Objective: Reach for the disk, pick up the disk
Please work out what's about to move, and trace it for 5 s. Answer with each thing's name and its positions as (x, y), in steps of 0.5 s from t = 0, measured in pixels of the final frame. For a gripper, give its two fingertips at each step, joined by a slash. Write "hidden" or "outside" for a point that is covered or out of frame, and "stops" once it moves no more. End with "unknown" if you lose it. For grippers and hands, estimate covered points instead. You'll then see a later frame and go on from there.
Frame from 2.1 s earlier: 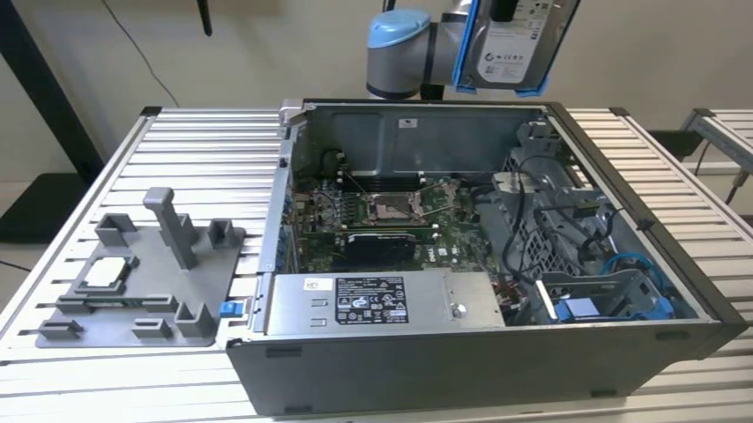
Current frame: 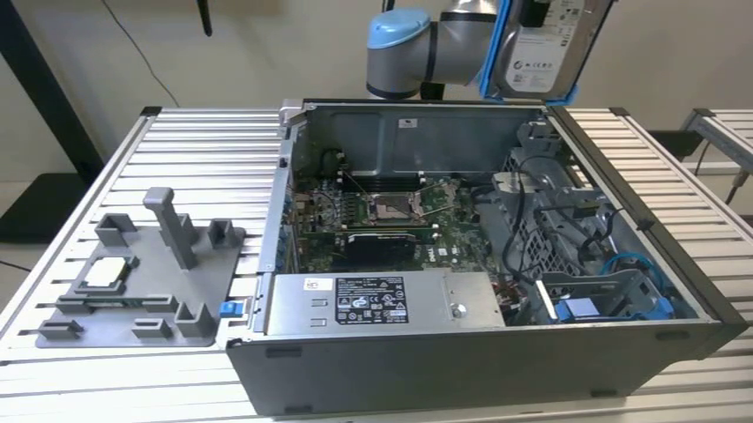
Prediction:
hard disk in blue caddy: (547, 36) (549, 40) (552, 43) (552, 44) (554, 45) (558, 48) (562, 52) (568, 57) (574, 61) (579, 65) (581, 67)
gripper: (529, 21)/(529, 21) (530, 28)/(530, 28) (531, 30)/(531, 30) (531, 31)/(531, 31) (534, 31)/(534, 31) (537, 33)/(537, 33) (542, 37)/(542, 37) (547, 42)/(547, 42) (552, 46)/(552, 46) (557, 50)/(557, 50) (557, 51)/(557, 51)

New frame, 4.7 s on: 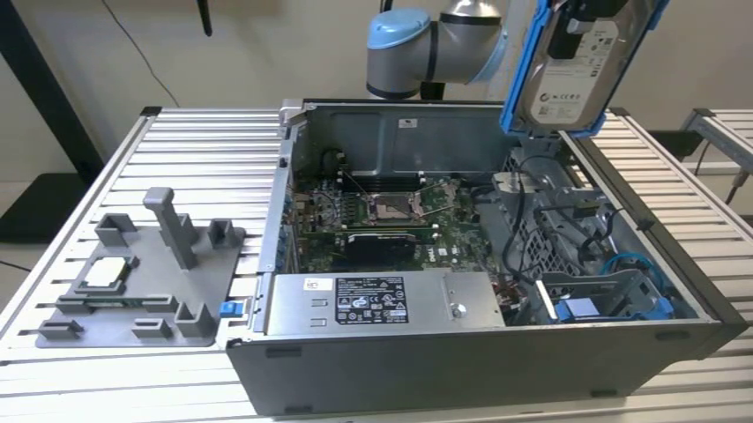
hard disk in blue caddy: (581, 67) (581, 67) (585, 71) (592, 76) (599, 84) (605, 90) (611, 99) (618, 108) (624, 116) (630, 125) (636, 133)
gripper: (557, 51)/(557, 51) (557, 51)/(557, 51) (560, 54)/(560, 54) (567, 60)/(567, 60) (574, 69)/(574, 69) (581, 78)/(581, 78) (588, 87)/(588, 87) (593, 96)/(593, 96) (597, 104)/(597, 104) (600, 112)/(600, 112) (604, 121)/(604, 121)

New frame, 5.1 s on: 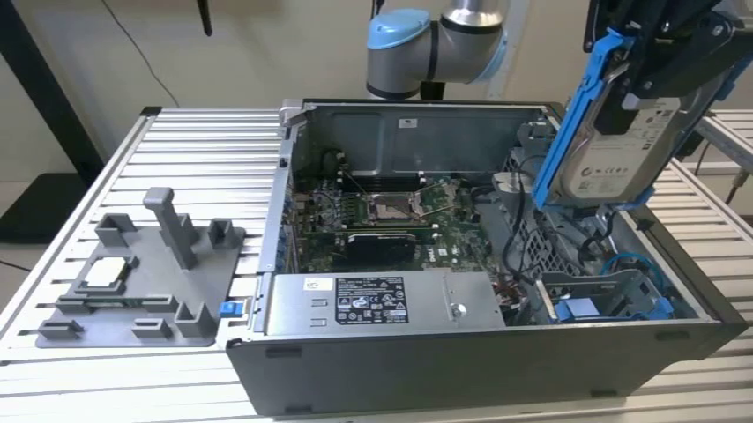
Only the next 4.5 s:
hard disk in blue caddy: (637, 135) (642, 147) (646, 159) (648, 173) (651, 186) (653, 200) (654, 209) (654, 218) (655, 227) (655, 236)
gripper: (605, 123)/(605, 123) (610, 134)/(610, 134) (615, 146)/(615, 146) (618, 157)/(618, 157) (618, 171)/(618, 171) (625, 190)/(625, 190) (628, 208)/(628, 208) (632, 220)/(632, 220) (632, 225)/(632, 225) (633, 228)/(633, 228)

